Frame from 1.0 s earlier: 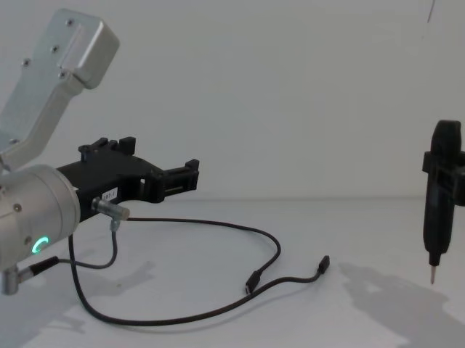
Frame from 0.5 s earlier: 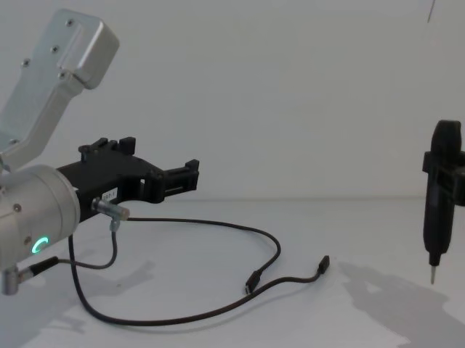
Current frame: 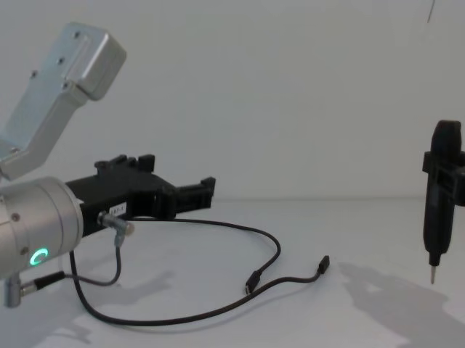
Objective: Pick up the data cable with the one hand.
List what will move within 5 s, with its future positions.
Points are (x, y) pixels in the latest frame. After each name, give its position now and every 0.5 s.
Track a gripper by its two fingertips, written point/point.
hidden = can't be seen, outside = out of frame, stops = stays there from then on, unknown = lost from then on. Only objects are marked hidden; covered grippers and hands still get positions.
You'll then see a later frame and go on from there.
left gripper: (209, 191)/(147, 164) (230, 255)/(175, 225) (251, 312)/(200, 280) (273, 338)/(225, 305) (284, 342)/(243, 312) (288, 333)/(256, 306) (290, 324)/(263, 302) (292, 316)/(268, 298) (291, 312)/(274, 298) (286, 307)/(277, 300) (266, 291)/(258, 285)

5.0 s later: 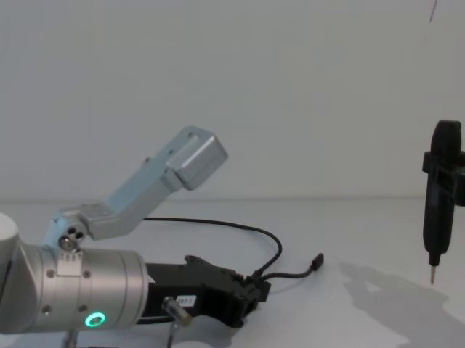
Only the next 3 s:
black data cable: (189, 264) (186, 264) (184, 269) (182, 276) (181, 279) stops
black test pen: (440, 196) (440, 196) (432, 187) (410, 162) (383, 158) (364, 162) (356, 164)
left gripper: (266, 291)/(258, 285) (256, 283)/(249, 277) (249, 283)/(243, 276) (241, 286)/(235, 279) stops
right gripper: (427, 162)/(446, 159) (427, 162)/(446, 159) (419, 152)/(438, 150) (399, 126)/(418, 125) (372, 120)/(392, 120) (354, 123)/(373, 124) (346, 125)/(365, 126)

